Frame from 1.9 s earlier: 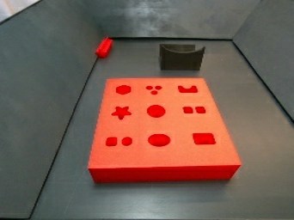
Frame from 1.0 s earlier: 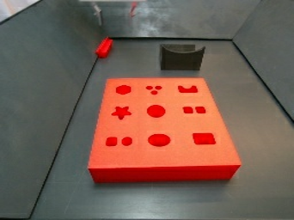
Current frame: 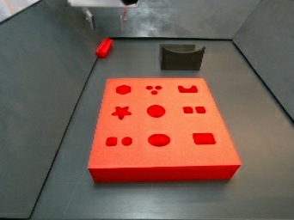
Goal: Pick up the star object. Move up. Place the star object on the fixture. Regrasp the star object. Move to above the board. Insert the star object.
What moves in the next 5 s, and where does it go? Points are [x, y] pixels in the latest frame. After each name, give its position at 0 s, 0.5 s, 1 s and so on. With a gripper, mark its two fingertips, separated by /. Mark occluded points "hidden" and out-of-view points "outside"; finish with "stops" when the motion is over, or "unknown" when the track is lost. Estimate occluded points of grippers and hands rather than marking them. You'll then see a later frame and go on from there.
red star peg: [104, 48] [104, 48] [104, 48] [105, 48] [111, 48] [114, 48] [115, 47] [115, 47] [115, 46] [116, 47] [114, 39]
gripper: [121, 30]/[96, 30] [121, 39]/[97, 39] [123, 46]/[99, 46] [127, 46]/[104, 47] [134, 47]/[111, 47] [137, 47]/[114, 47] [127, 53]/[104, 52] [127, 54]/[104, 52] [122, 52]/[111, 51] [122, 53]/[111, 53] [122, 47]/[112, 47]

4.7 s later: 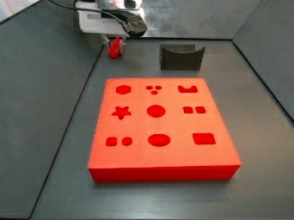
red star peg: [115, 48] [114, 33] [113, 18] [114, 6] [115, 0] [128, 0] [143, 0] [156, 0] [169, 2] [182, 4] [182, 24]
gripper: [122, 53]/[111, 53] [122, 42]/[111, 42] [122, 26]/[110, 26] [120, 7]/[108, 7] outside/[111, 0] [138, 2]/[124, 2] [152, 3]/[138, 4] [164, 5]/[150, 6] [179, 6]/[164, 6] [192, 6]/[178, 6] [191, 27]/[178, 26]

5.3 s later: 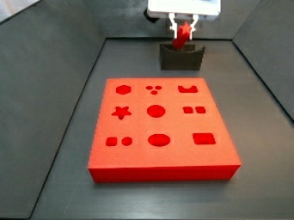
red star peg: [182, 36] [181, 49] stops
gripper: [190, 41]/[178, 40] [189, 53]/[177, 53] [200, 43]/[172, 42] [205, 20]/[175, 19] [211, 3]/[177, 0] [211, 2]/outside [209, 2]/outside outside outside outside outside

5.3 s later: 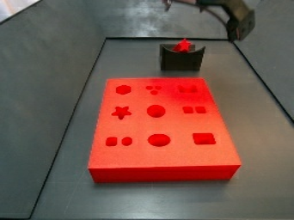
red star peg: [182, 48] [182, 48] [182, 48] [182, 48] [179, 37] hidden hidden hidden hidden hidden hidden
gripper: [199, 12]/[169, 11] [195, 32]/[167, 32] [193, 47]/[167, 48] [194, 49]/[168, 49] [185, 40]/[173, 40] [183, 18]/[170, 18] outside outside outside outside outside

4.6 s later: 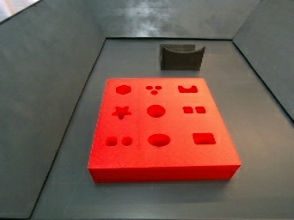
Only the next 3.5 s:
red star peg: hidden hidden hidden [130, 48] [126, 69] [123, 87] [121, 89] [120, 105]
gripper: outside outside outside [145, 48]/[122, 44] [138, 70]/[117, 65] [137, 89]/[118, 82] [132, 89]/[115, 82] [130, 100]/[114, 92]

